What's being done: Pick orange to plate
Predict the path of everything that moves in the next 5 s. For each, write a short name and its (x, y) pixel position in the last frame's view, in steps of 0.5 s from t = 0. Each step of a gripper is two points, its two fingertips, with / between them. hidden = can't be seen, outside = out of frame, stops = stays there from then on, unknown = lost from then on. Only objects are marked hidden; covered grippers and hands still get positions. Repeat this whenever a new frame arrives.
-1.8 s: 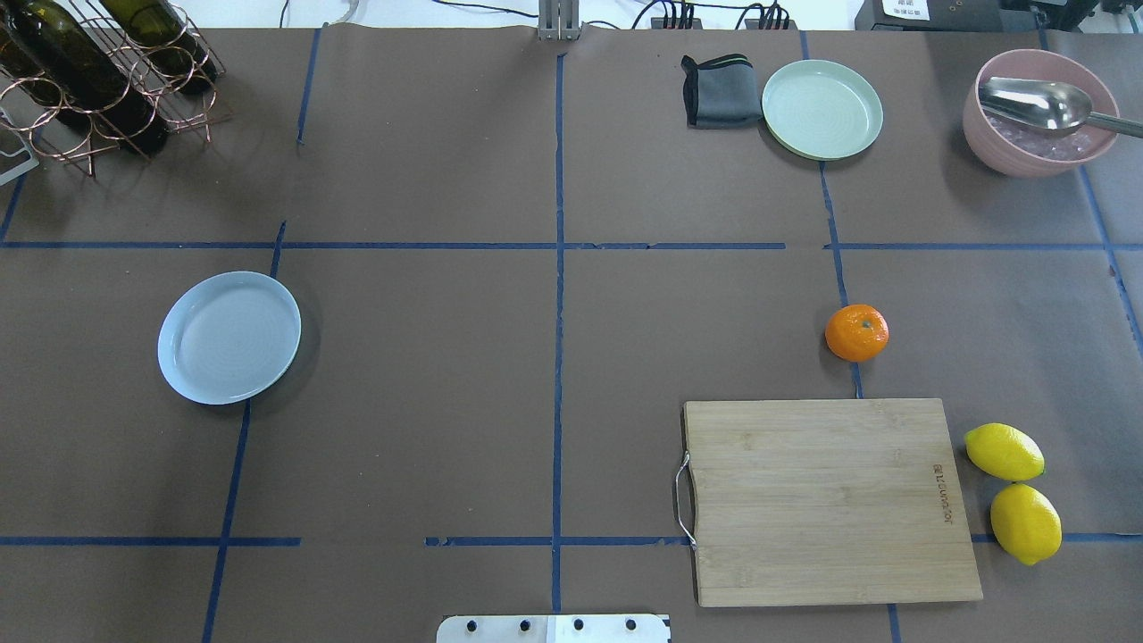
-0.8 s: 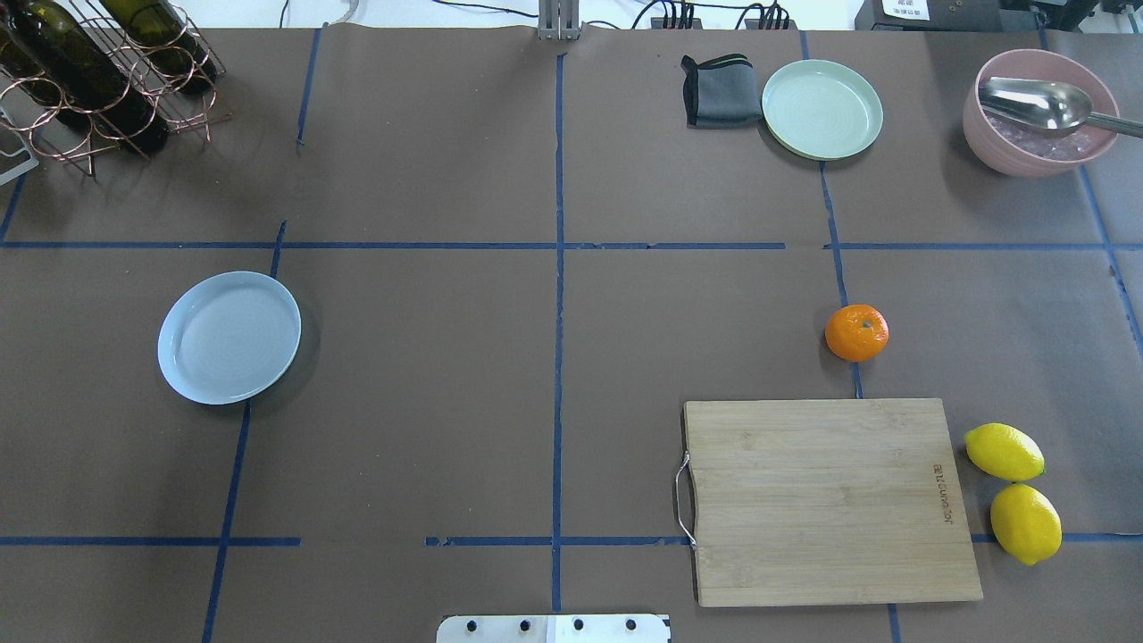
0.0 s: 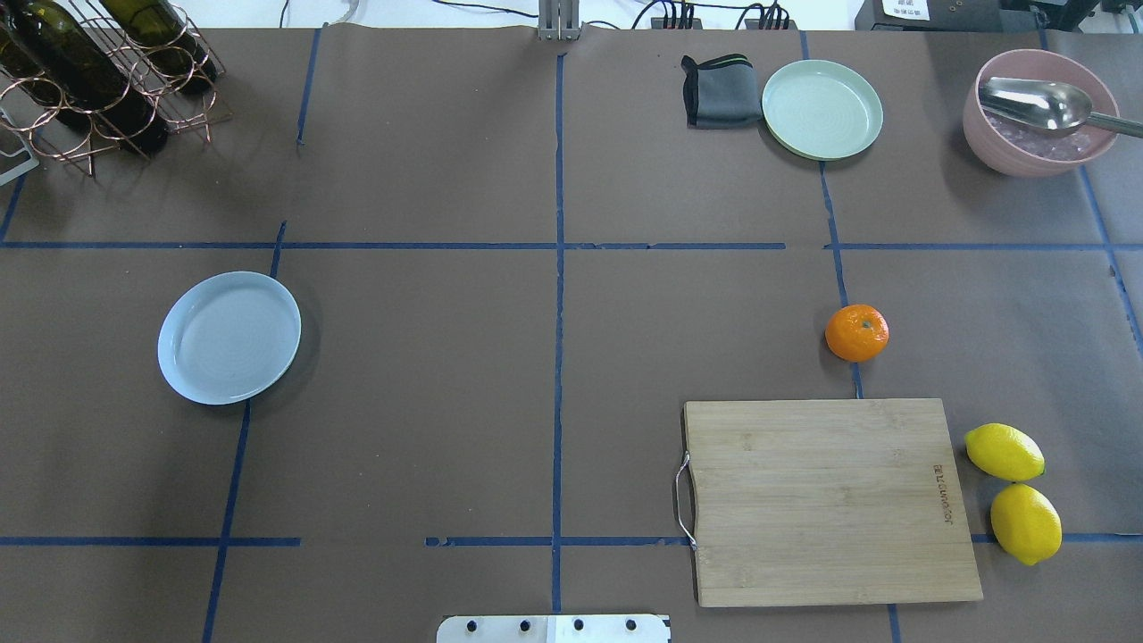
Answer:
light blue plate: (229, 338) (229, 338) (229, 338) (229, 338) (229, 338) (232, 337) (250, 334) (287, 319) (397, 279) (547, 327) (556, 341)
robot's left gripper: outside outside (22, 278)/(80, 281) (112, 298)/(170, 297) (141, 328)/(192, 327) (156, 342)/(196, 341) (174, 344)/(185, 344) (226, 316)/(228, 316) (389, 305)/(391, 304) (482, 348)/(483, 347) (489, 361)/(491, 360)

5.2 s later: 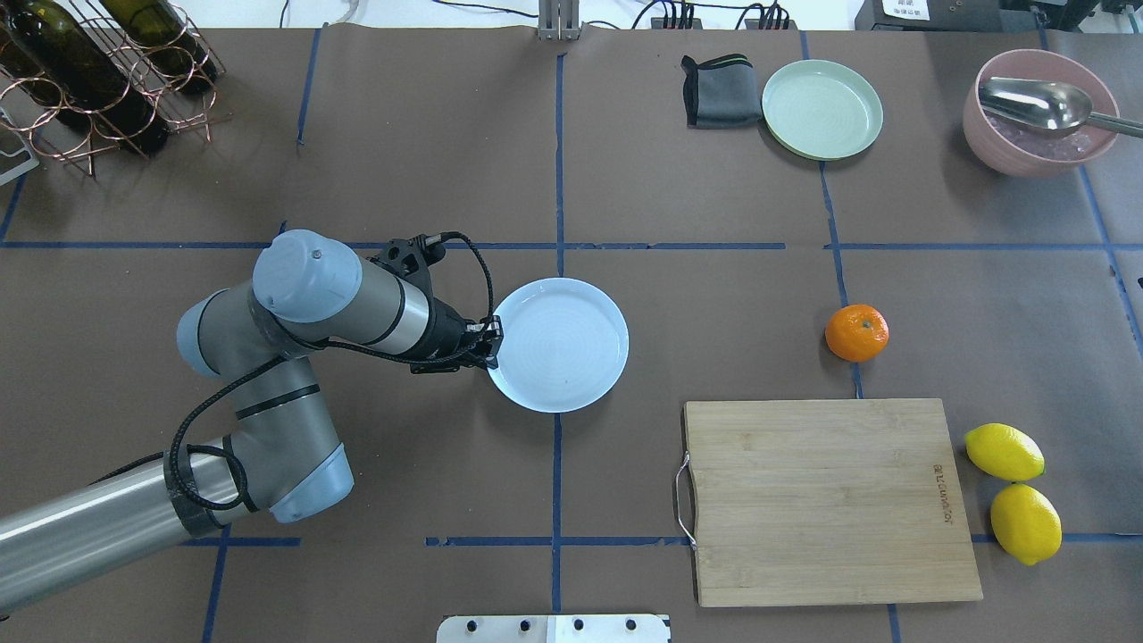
orange: (857, 332) (857, 332) (857, 332) (857, 332) (857, 332) (857, 332) (857, 332) (857, 332) (855, 332) (845, 328) (768, 324)
robot's left gripper: (490, 363)/(492, 362) (470, 363)/(505, 349) (400, 333)/(438, 324) (291, 316)/(330, 314) (268, 312)/(309, 310) (250, 310)/(307, 307) stops
robot's right gripper: outside (1090, 284)/outside (981, 285)/(1040, 283) (845, 306)/(910, 304) (827, 323)/(894, 321) (829, 330)/(895, 325) (830, 334)/(896, 328) (826, 339)/(891, 333) (817, 338)/(881, 331) (815, 333)/(865, 326) (734, 312)/(788, 306)

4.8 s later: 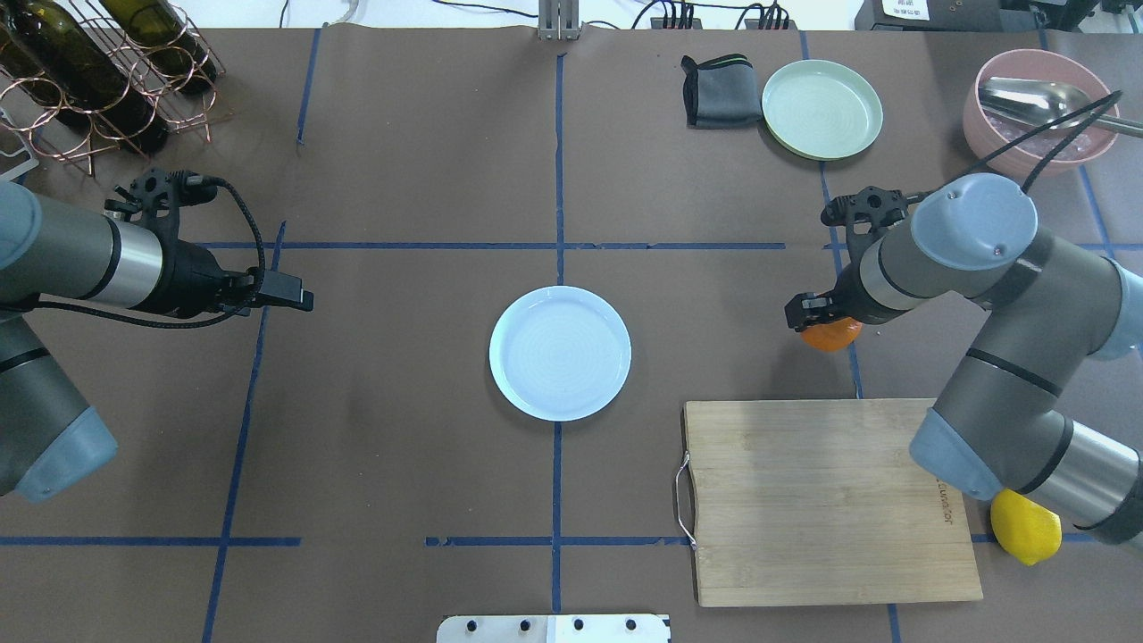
orange: (831, 320) (689, 329) (572, 339) (554, 346) stops
robot's left gripper: (253, 307)/(310, 303) (252, 307)/(309, 304) (251, 308)/(308, 304) (252, 308)/(309, 303) (252, 308)/(309, 304) (252, 308)/(309, 304) (252, 308)/(309, 304) (224, 302)/(280, 307) (46, 231)/(105, 257) outside outside
robot's right gripper: (787, 322)/(839, 315) (651, 327)/(707, 325) (541, 337)/(594, 339) (527, 347)/(578, 348) (529, 344)/(580, 346) (536, 347)/(587, 348) (525, 339)/(592, 341) (630, 295)/(701, 300) (858, 243)/(927, 238) (1071, 202)/(1137, 185) outside

